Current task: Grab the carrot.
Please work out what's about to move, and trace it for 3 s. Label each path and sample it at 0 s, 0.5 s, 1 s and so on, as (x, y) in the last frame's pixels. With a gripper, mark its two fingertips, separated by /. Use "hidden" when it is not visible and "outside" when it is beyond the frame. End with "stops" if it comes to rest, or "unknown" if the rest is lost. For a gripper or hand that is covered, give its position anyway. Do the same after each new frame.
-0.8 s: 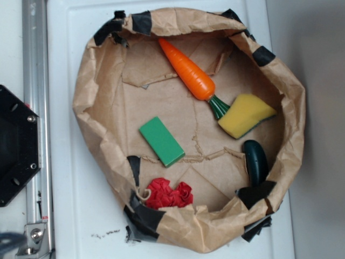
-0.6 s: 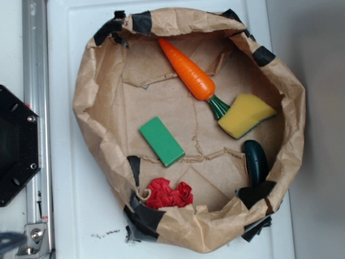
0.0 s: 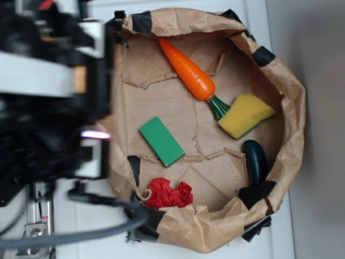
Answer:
orange toy carrot: (192, 77) (192, 77) (192, 77) (195, 76) (200, 75) (204, 74) (207, 73)
robot's right gripper: (106, 73)/(98, 151) (185, 60)/(182, 119) (187, 58)/(184, 116) (219, 77)/(199, 122) (224, 72)/(197, 112) (226, 57)/(201, 95) (219, 71)/(198, 104)

